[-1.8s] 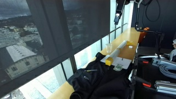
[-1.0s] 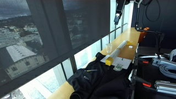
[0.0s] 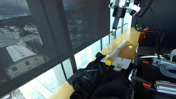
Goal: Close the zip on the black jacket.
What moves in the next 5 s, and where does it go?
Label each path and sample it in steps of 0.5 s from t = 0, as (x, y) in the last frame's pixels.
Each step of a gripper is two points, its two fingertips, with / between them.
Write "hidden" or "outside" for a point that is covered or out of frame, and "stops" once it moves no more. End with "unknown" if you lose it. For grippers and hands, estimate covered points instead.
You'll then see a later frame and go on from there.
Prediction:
gripper: (113, 35)/(113, 36) (109, 47)/(108, 50) (109, 55)/(108, 60) (112, 58)/(111, 63) (113, 59)/(111, 64) (109, 62)/(107, 67) (110, 66)/(109, 72) (110, 67)/(110, 73) (110, 67)/(110, 73) stops

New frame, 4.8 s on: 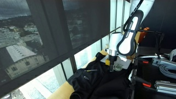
small zipper pull: (108, 69) (109, 70) (109, 69) (109, 69) (108, 68) (107, 69) (104, 72) (101, 77) (98, 83) (94, 88) (93, 93)
gripper: (111, 68)/(111, 73) (111, 69)/(110, 72) (109, 68)/(109, 71) (109, 69)/(109, 70) (108, 69)/(108, 70) (106, 69)/(106, 70) (104, 72)/(104, 72) (101, 78)/(101, 78) (98, 85)/(98, 85) (94, 89)/(94, 89) (92, 98)/(92, 98)

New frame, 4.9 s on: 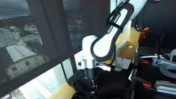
gripper: (93, 95)/(93, 95) outside outside outside (96, 82)/(101, 90) (109, 62)/(111, 67) (110, 48)/(109, 51) (107, 42)/(105, 44) (108, 39)/(106, 41) stops

